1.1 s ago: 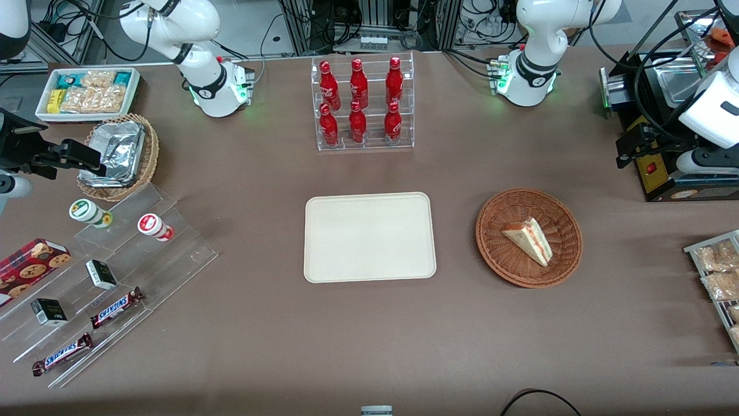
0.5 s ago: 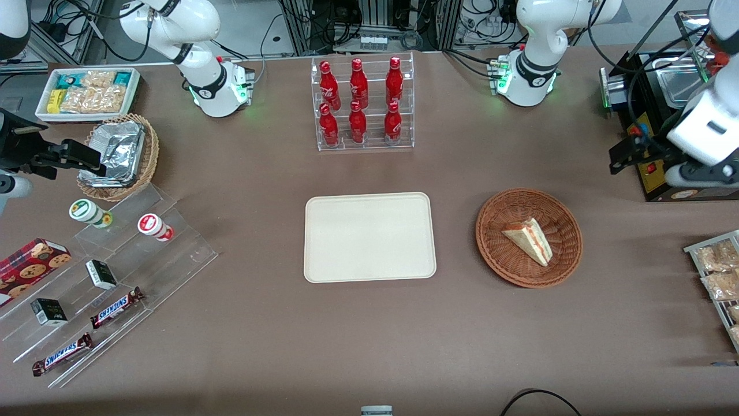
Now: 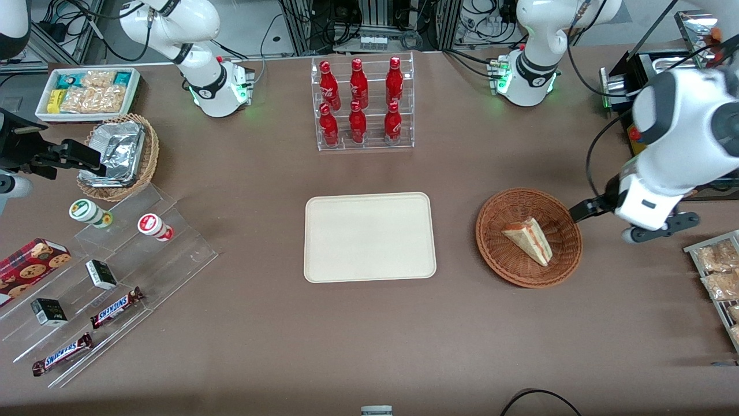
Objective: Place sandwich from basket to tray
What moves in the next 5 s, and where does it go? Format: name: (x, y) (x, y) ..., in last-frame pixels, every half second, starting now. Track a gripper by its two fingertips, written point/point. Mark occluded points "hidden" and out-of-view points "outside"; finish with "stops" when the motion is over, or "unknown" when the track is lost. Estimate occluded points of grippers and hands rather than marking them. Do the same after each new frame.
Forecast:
triangular sandwich: (529, 240) (529, 240) (529, 240) (529, 240) (543, 237) (479, 232) (415, 227) (377, 225) (373, 228) (369, 231) (367, 232)
gripper: (575, 219)/(611, 208) (532, 231)/(556, 211) (519, 234)/(542, 215) (518, 239)/(534, 226) (538, 229)/(545, 224) (507, 213)/(513, 211) (408, 203)/(414, 202) (367, 208)/(372, 208) (363, 219)/(368, 219) (363, 219)/(369, 219) (350, 219)/(376, 218)

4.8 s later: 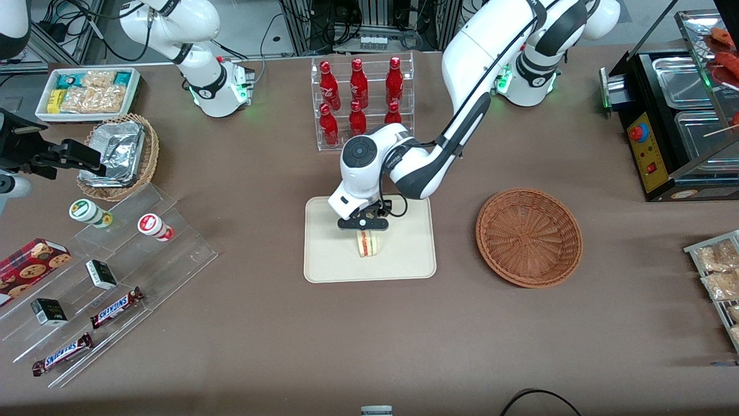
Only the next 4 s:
gripper: (358, 219)/(375, 219) (350, 218)/(384, 215) (428, 234)/(466, 220) (514, 230)/(555, 213) (598, 199)/(644, 190) (623, 176)/(671, 171) (631, 177)/(680, 173) (630, 191)/(679, 188) (621, 187)/(670, 185)

